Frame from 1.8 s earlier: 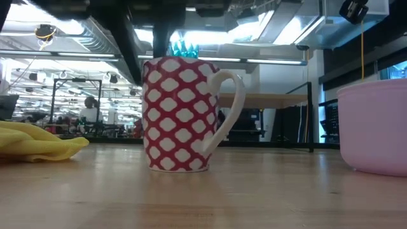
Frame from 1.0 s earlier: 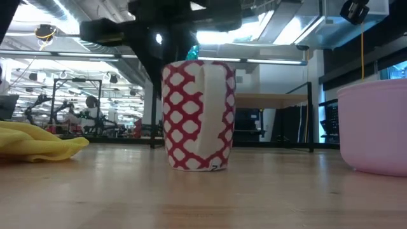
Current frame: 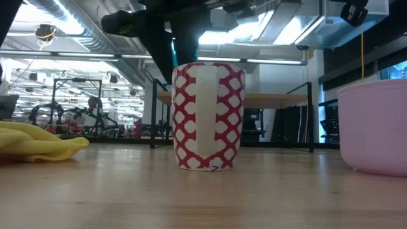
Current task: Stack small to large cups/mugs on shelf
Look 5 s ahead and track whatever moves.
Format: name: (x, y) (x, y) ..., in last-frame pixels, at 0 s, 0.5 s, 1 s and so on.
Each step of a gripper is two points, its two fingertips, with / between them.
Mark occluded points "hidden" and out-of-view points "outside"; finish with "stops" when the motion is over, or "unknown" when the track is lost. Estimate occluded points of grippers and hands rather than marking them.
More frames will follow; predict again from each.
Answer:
red and white patterned mug: (209, 116) (205, 116) (205, 116) (205, 116) (205, 116) (205, 116) (206, 116) (207, 116) (212, 111) (228, 64) (236, 38)
robot's left gripper: (173, 85)/(185, 83) (169, 53)/(181, 49) (165, 49)/(177, 44) (171, 56)/(184, 52) (168, 66)/(183, 62) (161, 79)/(176, 76) (169, 91)/(184, 88) (170, 102)/(184, 99) (181, 100)/(183, 99) (210, 54)/(212, 53) (214, 30)/(215, 29)
robot's right gripper: outside outside outside outside outside outside outside outside outside/(331, 4) outside/(331, 4) (329, 7)/(327, 14)

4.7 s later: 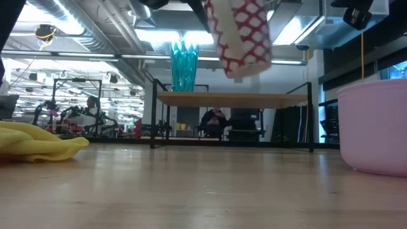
red and white patterned mug: (239, 33) (233, 41) (231, 41) (223, 45) (222, 49) (223, 57) (225, 62) (225, 62) (224, 63) stops
tall teal translucent cup: (184, 66) (184, 66) (184, 66) (184, 66) (184, 66) (184, 66) (190, 67) (193, 68) stops
robot's left gripper: (213, 32)/(214, 32) (215, 38)/(216, 38) (217, 46)/(218, 46) (209, 41)/(210, 40) (207, 46)/(208, 46) (207, 53)/(207, 52) (210, 60)/(211, 60) (212, 59)/(213, 59) (209, 60)/(210, 59) stops
robot's right gripper: outside/(332, 5) (319, 11)/(318, 17) (288, 20)/(288, 21) (259, 40)/(259, 40) (243, 59)/(243, 59) (231, 57)/(231, 57) (234, 70)/(234, 70) (235, 71)/(235, 71) (231, 66)/(231, 67) stops

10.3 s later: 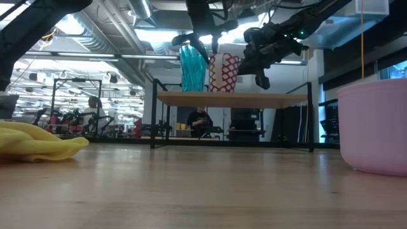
robot's left gripper: (210, 64)/(216, 63) (209, 65)/(215, 63) (209, 64)/(215, 62) (209, 54)/(215, 52) (208, 41)/(215, 39) (201, 43)/(205, 42) (206, 55)/(206, 55) (212, 65)/(212, 65) (218, 69)/(218, 69) (223, 69)/(223, 69) (224, 78)/(224, 78)
robot's right gripper: (233, 73)/(233, 73) (234, 73)/(234, 73) (235, 74)/(235, 74) (235, 75)/(235, 75) (237, 74)/(237, 75) (236, 74)/(236, 74) (237, 70)/(237, 71) (237, 69)/(237, 69) (242, 77)/(242, 77) stops

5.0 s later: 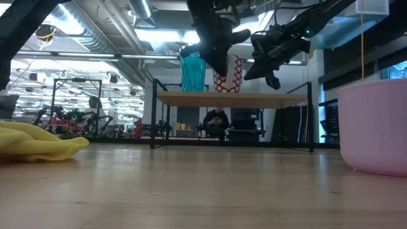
robot's left gripper: (224, 76)/(224, 76) (225, 80)/(225, 80) (223, 80)/(223, 80) (222, 80)/(222, 80) (228, 77)/(228, 77) (230, 76)/(230, 76) (216, 41)/(216, 41) (193, 38)/(193, 38) (183, 40)/(183, 40) (179, 41)/(179, 41) (179, 41)/(179, 41)
robot's right gripper: (244, 78)/(244, 78) (244, 78)/(244, 78) (245, 79)/(245, 79) (245, 79)/(245, 79) (245, 79)/(246, 79) (247, 81)/(247, 81) (244, 67)/(244, 67) (234, 42)/(234, 42) (219, 50)/(219, 50) (210, 56)/(210, 56) (208, 51)/(208, 52)

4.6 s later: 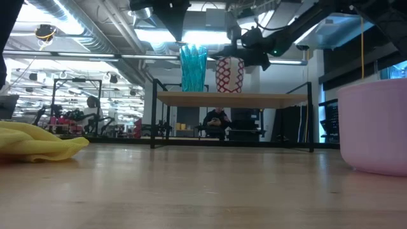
robot's left gripper: (179, 41)/(179, 41) (179, 41)/(179, 41) (167, 44)/(167, 44) (158, 26)/(158, 26) (166, 38)/(166, 38) (181, 65)/(181, 65) (197, 68)/(197, 68) (195, 69)/(195, 69) (197, 64)/(197, 64) (193, 68)/(193, 68) (192, 68)/(192, 68)

